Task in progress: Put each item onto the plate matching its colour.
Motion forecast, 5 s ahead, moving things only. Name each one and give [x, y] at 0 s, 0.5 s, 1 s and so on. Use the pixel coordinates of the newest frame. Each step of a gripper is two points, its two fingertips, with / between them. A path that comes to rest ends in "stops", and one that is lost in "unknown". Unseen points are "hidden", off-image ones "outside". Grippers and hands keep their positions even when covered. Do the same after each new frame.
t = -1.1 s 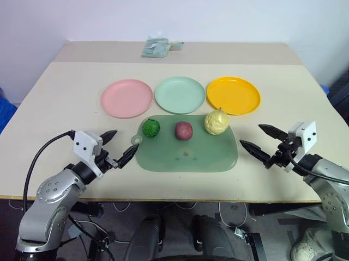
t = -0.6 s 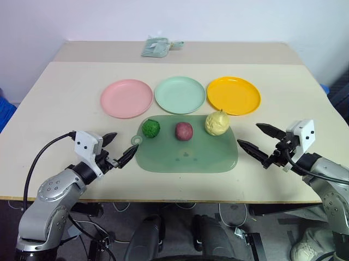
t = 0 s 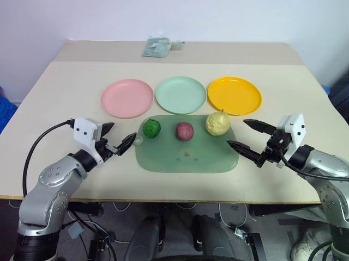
green broccoli: [151, 128] [151, 127] [153, 113] [169, 88] [172, 94] stops
reddish purple potato: [184, 131] [184, 131] [185, 131] [189, 130] [186, 130] [187, 130] [190, 128] [172, 104] [142, 88] [136, 97] [134, 98]
left gripper: [115, 123]/[136, 133] [129, 120]/[147, 128] [146, 109]/[158, 114] [164, 85]/[176, 89] [176, 96]/[190, 107] [181, 110]/[193, 127] [184, 121]/[192, 137] [165, 104]/[174, 109] [136, 91]/[148, 89] [137, 97]/[152, 96] [162, 101]/[180, 107]
right gripper: [243, 120]/[226, 140] [230, 120]/[216, 143] [223, 117]/[210, 142] [233, 105]/[215, 129] [239, 105]/[219, 127] [256, 123]/[235, 144] [277, 141]/[253, 161] [267, 132]/[245, 154] [244, 121]/[226, 146] [223, 111]/[208, 139] [224, 106]/[207, 132]

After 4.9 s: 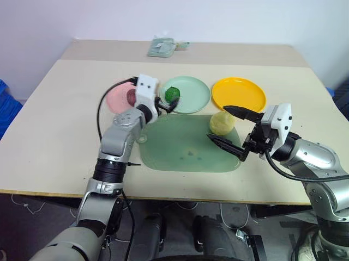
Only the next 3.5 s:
green broccoli: [172, 95] [167, 95] [167, 96] [166, 96] [164, 96] [163, 96] [165, 96] [167, 96]
reddish purple potato: [135, 97] [129, 99] [129, 99] [129, 99] [126, 100] [125, 100] [127, 100] [130, 99]
pale yellow round vegetable: [221, 123] [217, 122] [212, 124] [211, 120] [223, 102] [231, 94] [233, 95] [234, 96]
left gripper: [159, 98]/[179, 99] [171, 116]/[183, 138] [157, 133]/[164, 161] [152, 133]/[161, 162] [149, 130]/[161, 157] [141, 122]/[159, 145] [142, 115]/[161, 135] [147, 116]/[164, 136]
right gripper: [223, 107]/[207, 134] [230, 104]/[210, 123] [218, 111]/[202, 128] [217, 108]/[201, 124] [227, 92]/[212, 101] [242, 74]/[226, 81] [261, 84]/[239, 95] [268, 121]/[249, 134]

